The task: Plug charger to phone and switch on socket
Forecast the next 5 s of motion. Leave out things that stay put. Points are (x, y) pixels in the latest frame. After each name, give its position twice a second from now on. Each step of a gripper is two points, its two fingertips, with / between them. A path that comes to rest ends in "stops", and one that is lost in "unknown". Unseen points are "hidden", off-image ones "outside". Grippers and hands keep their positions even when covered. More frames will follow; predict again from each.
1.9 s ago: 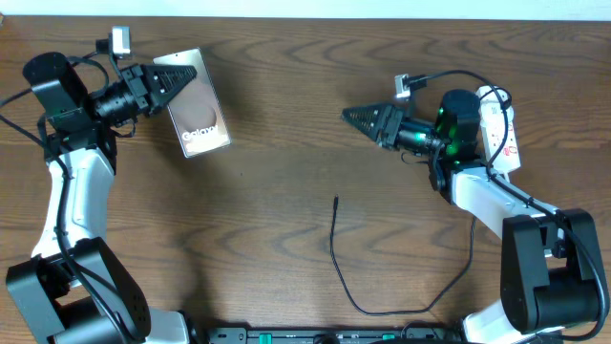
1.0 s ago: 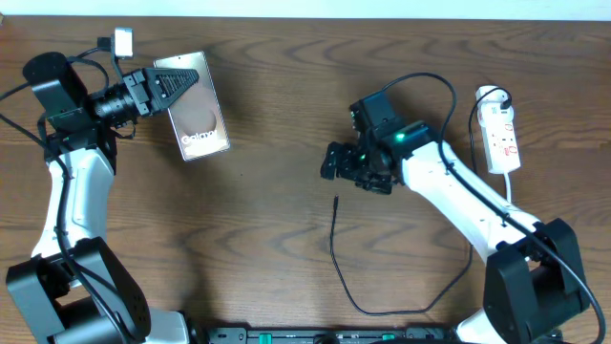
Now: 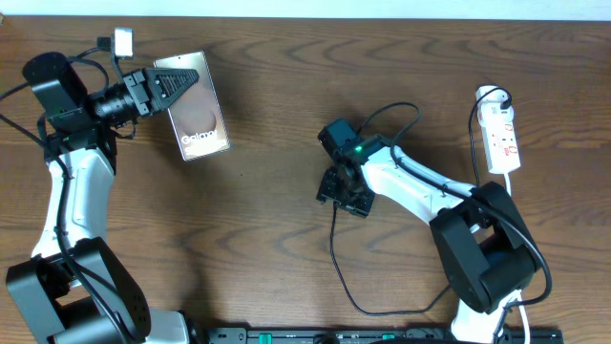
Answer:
black charging cable: (449, 286) (448, 287) (447, 287) (446, 288) (446, 289) (443, 286) (432, 276) (418, 266) (412, 269) (442, 290) (452, 306)
robot's right gripper: (324, 200)/(349, 210) (323, 203)/(346, 212) (321, 210)/(339, 216) (323, 209)/(339, 215) (323, 206)/(338, 211) (329, 207)/(335, 209) (330, 206)/(330, 206) (260, 190)/(260, 190) (249, 205)/(249, 205) (311, 217)/(311, 217) (340, 235)/(340, 235)

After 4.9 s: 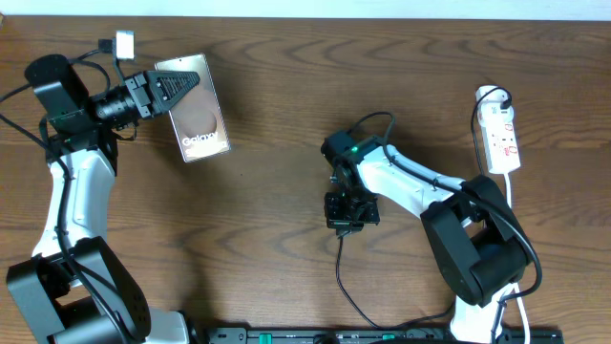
Galaxy smartphone: (194, 108) (194, 108) (194, 108) (193, 108) (193, 108) (194, 108) (201, 106) (208, 104) (214, 104) stops
black charging cable: (452, 306) (452, 305) (438, 289) (419, 273) (401, 260) (393, 255) (390, 254) (386, 253) stops
robot's left gripper: (196, 78)/(196, 78) (196, 78)/(196, 78) (196, 78)/(196, 78) (196, 78)/(197, 78) (196, 78)/(197, 78) (196, 78)/(197, 78) (196, 78)/(197, 78) (219, 76)/(219, 76) (217, 74)/(217, 74) (219, 76)/(219, 76) (222, 78)/(222, 78)
robot's right gripper: (340, 234)/(340, 234) (340, 240)/(340, 240) (294, 222)/(294, 222) (252, 196)/(252, 196) (247, 190)/(247, 190) (240, 184)/(240, 184) (239, 182)/(239, 182) (238, 179)/(238, 179) stops

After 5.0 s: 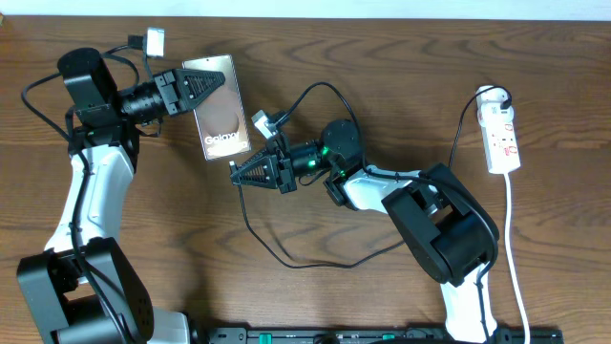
robot's right gripper: (234, 179)/(234, 179) (234, 178)/(234, 178) (233, 176)/(233, 176) (233, 176)/(233, 176) (233, 176)/(233, 176) (234, 176)/(234, 176) (235, 175)/(235, 175) (235, 174)/(235, 174) (233, 171)/(233, 171) (233, 168)/(233, 168) (233, 163)/(233, 163)

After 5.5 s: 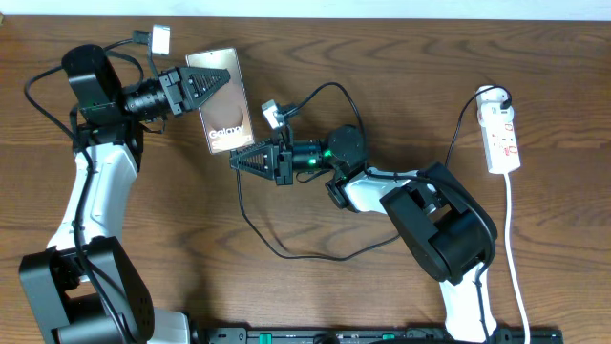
Galaxy smartphone: (221, 100) (221, 99) (222, 97) (224, 98) (217, 100) (185, 103) (182, 124) (179, 146) (199, 157) (205, 162) (208, 168)
black charging cable: (376, 246) (376, 245) (377, 245) (379, 246) (377, 245) (363, 242) (365, 247) (367, 252) (379, 257) (384, 258) (386, 261)
robot's left gripper: (228, 77)/(228, 77) (228, 77)/(228, 77) (228, 77)/(228, 77) (232, 83)/(232, 83) (226, 82)/(226, 82) (178, 83)/(179, 83) (180, 120)/(181, 119) (181, 129)/(181, 129) (201, 141)/(202, 140) (204, 148)/(205, 147) (207, 154)/(208, 154)
robot's right gripper: (233, 159)/(233, 159) (235, 156)/(235, 156) (239, 147)/(239, 144) (239, 139)/(242, 122) (240, 138)/(244, 119) (267, 116)/(270, 103) (284, 113)/(286, 103) (283, 116)/(286, 110) (282, 123)/(286, 118) (278, 130)/(283, 123) (278, 131)/(283, 123)

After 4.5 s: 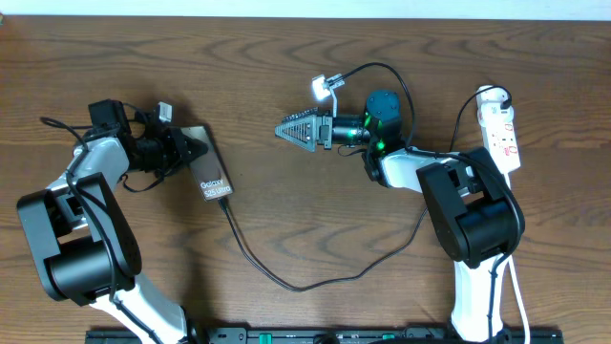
Galaxy smartphone: (205, 162) (208, 168) (214, 180) (220, 187) (223, 188) (224, 191) (222, 194) stops
black charging cable: (384, 258) (386, 261) (392, 264) (397, 267) (400, 269) (401, 271) stops
robot's left gripper: (204, 148)/(205, 147) (207, 154)/(208, 154) (210, 162)/(210, 161) (215, 175)/(217, 173) (214, 177)/(219, 172) (209, 185)/(220, 175) (199, 197)/(213, 183) (197, 212)/(212, 197) (184, 214)/(202, 199) (155, 175)/(189, 155) (156, 173)/(190, 153)
robot's right gripper: (278, 130)/(283, 123) (278, 131)/(283, 123) (276, 132)/(282, 124) (276, 132)/(281, 124) (275, 133)/(280, 125) (274, 134)/(279, 126) (274, 134)/(279, 126) (273, 135)/(278, 127) (273, 136)/(277, 128) (281, 135)/(294, 143) (334, 109)/(375, 114)

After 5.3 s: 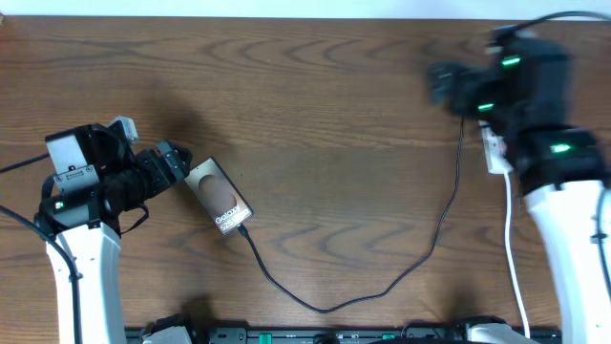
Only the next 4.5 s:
robot's right gripper: (442, 67)/(492, 83) (555, 62)/(600, 85) (499, 108)/(526, 123) (491, 114)/(513, 128) (489, 112)/(511, 125) (484, 109)/(507, 121) (486, 107)/(510, 121) (491, 106)/(516, 120) (485, 108)/(512, 123) (482, 109)/(510, 123)

